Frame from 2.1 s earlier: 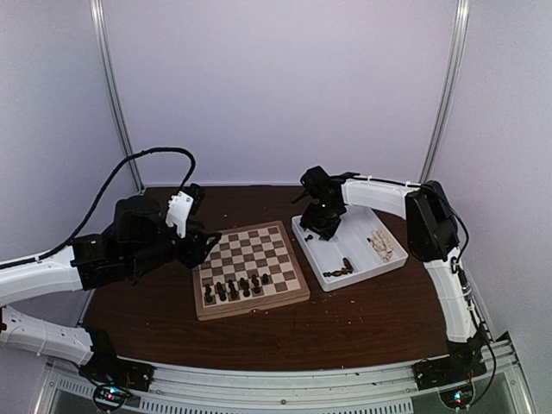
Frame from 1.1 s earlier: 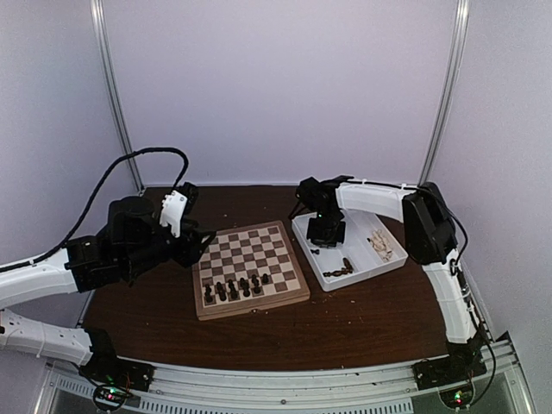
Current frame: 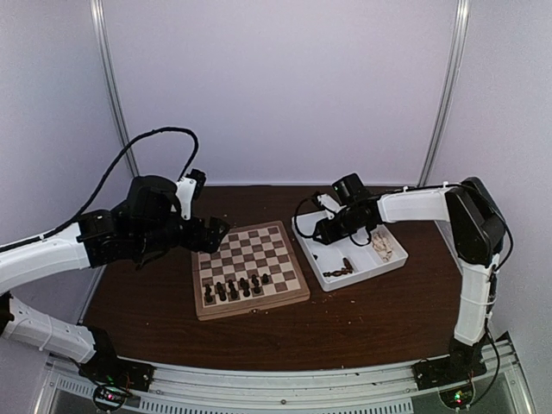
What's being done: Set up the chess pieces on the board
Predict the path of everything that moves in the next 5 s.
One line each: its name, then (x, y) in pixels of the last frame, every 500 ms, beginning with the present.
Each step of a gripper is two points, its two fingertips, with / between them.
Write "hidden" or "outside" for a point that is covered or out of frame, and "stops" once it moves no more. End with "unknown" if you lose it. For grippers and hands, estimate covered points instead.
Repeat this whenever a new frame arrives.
robot's left gripper: (195, 217)/(228, 227) (197, 214)/(231, 218) (197, 216)/(230, 219) (198, 217)/(231, 220) (194, 218)/(227, 220) (198, 222)/(230, 224) (195, 221)/(227, 225) (217, 229)/(248, 235) (222, 223)/(253, 229) (222, 216)/(254, 222) (223, 217)/(254, 222)
robot's right gripper: (313, 239)/(322, 235) (308, 248)/(316, 243) (309, 248)/(317, 243) (310, 253)/(318, 249) (311, 257)/(318, 253) (311, 255)/(318, 251) (315, 254)/(319, 251) (319, 241)/(327, 236) (313, 246)/(323, 241) (317, 254)/(325, 249) (318, 255)/(322, 253)

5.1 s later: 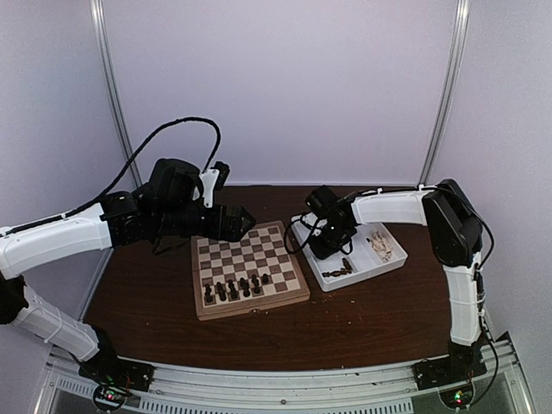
robot's left gripper: (223, 217)/(254, 222) (227, 221)/(258, 226) (235, 220)/(267, 222) (246, 228)/(275, 225) (237, 216)/(266, 214) (223, 216)/(252, 215) (220, 213)/(246, 218) (223, 210)/(247, 217) (224, 213)/(249, 220) (224, 213)/(249, 220) (227, 211)/(253, 216)
robot's right gripper: (318, 255)/(322, 253) (320, 256)/(323, 254) (319, 245)/(324, 243) (318, 243)/(323, 240) (321, 233)/(350, 226) (343, 187)/(362, 203) (340, 195)/(353, 212) (339, 195)/(351, 212) (341, 201)/(358, 218) (375, 207)/(405, 220) (395, 207)/(425, 215)

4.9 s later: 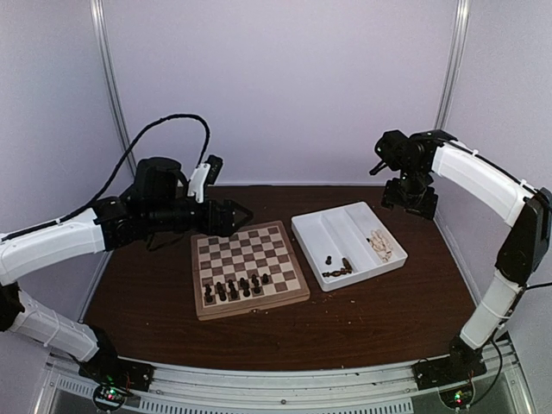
robot's left gripper: (226, 210)/(252, 216) (231, 213)/(257, 218) (232, 213)/(258, 217) (235, 217)/(260, 221) (237, 218)/(262, 222) (237, 218)/(262, 222) (237, 218)/(262, 222) (236, 218)/(262, 223) (216, 216)/(244, 221) (207, 216)/(237, 221) (207, 218)/(237, 223)
robot's right gripper: (393, 209)/(422, 217) (396, 208)/(426, 215) (397, 208)/(426, 215) (396, 211)/(424, 217) (396, 212)/(422, 218) (395, 213)/(420, 219) (369, 223)/(392, 228) (344, 223)/(364, 228) (328, 242)/(347, 245) (324, 250)/(341, 253) (322, 257)/(337, 259)

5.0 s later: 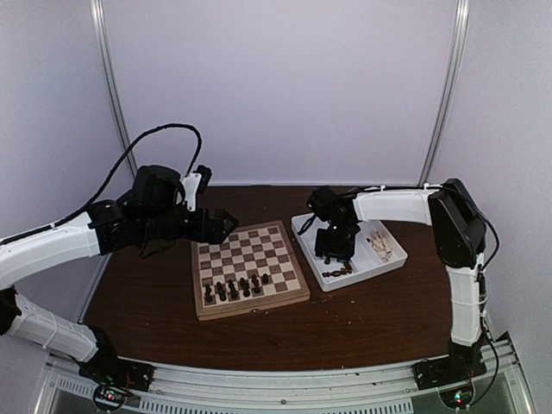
robot's left gripper: (207, 218)/(237, 223) (207, 218)/(237, 224) (207, 218)/(237, 224) (207, 218)/(237, 224) (224, 226)/(252, 231) (243, 226)/(267, 223) (244, 226)/(268, 223) (244, 227)/(268, 224) (253, 229)/(275, 225) (271, 227)/(288, 221) (297, 235)/(311, 229)
robot's right gripper: (322, 257)/(337, 259) (322, 259)/(334, 261) (324, 261)/(332, 262) (326, 261)/(331, 262) (327, 260)/(333, 260) (329, 257)/(335, 256) (326, 262)/(335, 259) (329, 264)/(332, 263) (331, 262)/(335, 261) (332, 246)/(335, 246) (327, 238)/(330, 237)

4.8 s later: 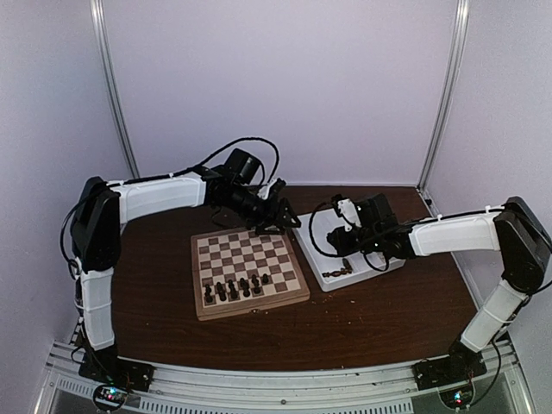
robot's left gripper: (286, 233)/(300, 226) (301, 236)/(315, 230) (307, 233)/(318, 228) (304, 239)/(317, 233) (304, 247)/(314, 242) (308, 248)/(314, 244) (309, 248)/(312, 246) (308, 249)/(310, 248) (308, 249)/(310, 248) (301, 251)/(303, 250) (294, 252)/(296, 252)
robot's right gripper: (329, 239)/(332, 238) (326, 241)/(329, 240) (321, 247)/(324, 245) (313, 252)/(316, 250) (311, 251)/(314, 249) (308, 250)/(311, 248) (307, 251)/(310, 250) (306, 253)/(310, 250) (301, 253)/(314, 245) (315, 234)/(332, 226) (346, 238)/(364, 233)

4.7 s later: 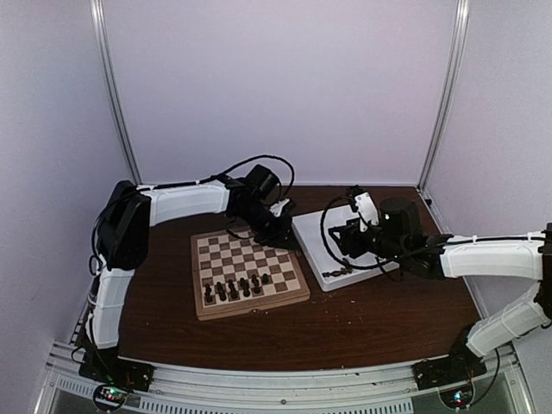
dark chess pawn: (298, 253) (291, 261) (284, 270) (279, 275) stops
robot's left gripper: (296, 249)/(298, 249) (293, 262)/(295, 263) (284, 272)/(286, 273) (279, 270)/(282, 272) (279, 270)/(281, 271) (275, 270)/(282, 274) (272, 257)/(286, 264) (252, 222)/(278, 235) (237, 222)/(265, 236) stops
robot's right gripper: (329, 231)/(346, 224) (352, 232)/(370, 229) (354, 232)/(373, 229) (353, 235)/(371, 232) (352, 235)/(370, 232) (351, 235)/(369, 232) (348, 235)/(367, 232) (343, 226)/(357, 223) (335, 260)/(343, 258) (339, 263)/(348, 260) (344, 265)/(352, 262)

